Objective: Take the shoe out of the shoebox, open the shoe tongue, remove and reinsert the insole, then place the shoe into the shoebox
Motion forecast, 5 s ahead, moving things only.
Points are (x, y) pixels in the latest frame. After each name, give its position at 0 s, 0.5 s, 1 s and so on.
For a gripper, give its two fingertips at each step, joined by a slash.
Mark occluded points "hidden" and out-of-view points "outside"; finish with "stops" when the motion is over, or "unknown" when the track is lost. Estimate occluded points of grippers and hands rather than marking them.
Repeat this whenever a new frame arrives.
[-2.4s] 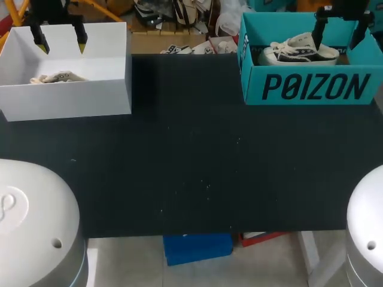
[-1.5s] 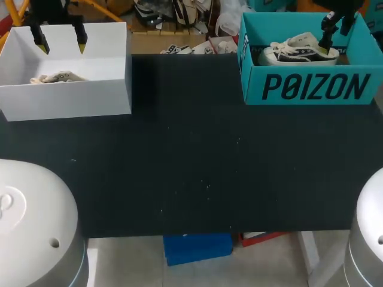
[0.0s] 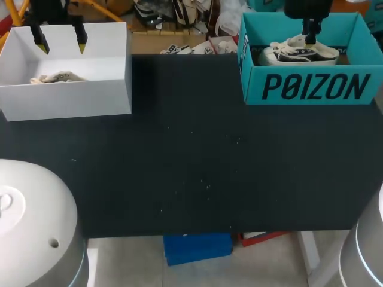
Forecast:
black and white canvas sneaker: (299, 53) (299, 54) (299, 54) (299, 54) (303, 48) (309, 37) (316, 26) (292, 30) (256, 59) (223, 107) (209, 130)
robot's right gripper: (306, 45)/(304, 33) (305, 50)/(304, 42) (305, 58)/(304, 51) (304, 64)/(304, 58) (304, 57)/(304, 57) (313, 44)/(313, 43) (323, 29)/(323, 28) (302, 29)/(302, 28) (258, 59)/(258, 59) (228, 118)/(229, 118) (216, 138)/(216, 137)

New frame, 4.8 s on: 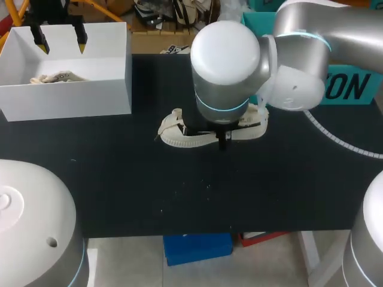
black and white canvas sneaker: (214, 127) (203, 134) (192, 141) (186, 145) stops
robot's right gripper: (221, 133)/(221, 133) (210, 142)/(210, 141) (198, 147)/(198, 147) (195, 155)/(196, 145) (209, 148)/(205, 121) (231, 136)/(222, 110) (234, 137)/(225, 111) (228, 138)/(221, 112) (224, 144)/(222, 118) (227, 151)/(228, 128) (227, 152)/(228, 130)

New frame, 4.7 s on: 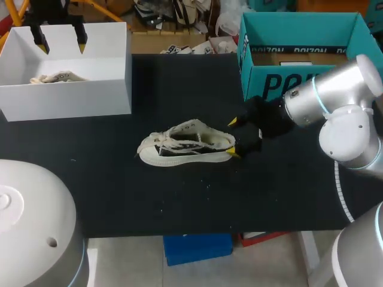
robot's left gripper: (49, 50)/(80, 49) (49, 50)/(80, 49) (49, 50)/(80, 49) (49, 50)/(80, 49) (58, 48)/(90, 47) (87, 59)/(120, 60) (87, 57)/(121, 59) (118, 81)/(153, 84) (138, 102)/(172, 106) (142, 105)/(175, 109) (165, 118)/(196, 125)
robot's right gripper: (228, 152)/(230, 130) (226, 154)/(227, 132) (221, 156)/(222, 135) (219, 157)/(220, 139) stops

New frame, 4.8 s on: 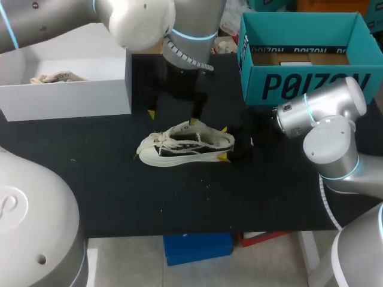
robot's left gripper: (156, 112)/(188, 118) (174, 122)/(204, 131) (181, 130)/(208, 140) (180, 132)/(206, 142) (174, 134)/(197, 143) (183, 136)/(187, 137) (187, 129)/(187, 129) (180, 125)/(181, 125) (167, 128)/(168, 128) (157, 136)/(158, 136) (152, 143)/(155, 144)

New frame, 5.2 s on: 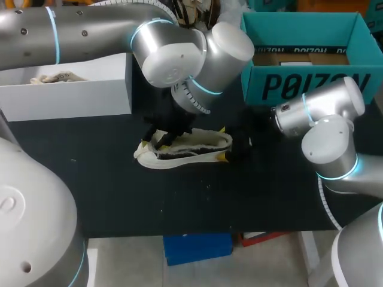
robot's left gripper: (147, 143)/(158, 145) (135, 143)/(162, 148) (137, 133)/(165, 139) (164, 113)/(182, 120) (186, 121)/(186, 121) (187, 121)/(187, 121) (191, 121)/(191, 121) (197, 120)/(197, 120) (195, 128)/(195, 128) (198, 127)/(198, 127) (200, 133)/(200, 133)

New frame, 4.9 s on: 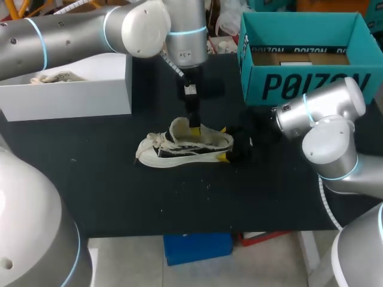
robot's left gripper: (200, 132)/(200, 132) (199, 142)/(199, 142) (203, 149)/(203, 149) (204, 152)/(204, 152) (203, 150)/(204, 154) (201, 150)/(202, 154) (193, 150)/(196, 156) (189, 150)/(190, 156) (187, 144)/(188, 150) (183, 146)/(184, 147) (188, 148)/(189, 150)

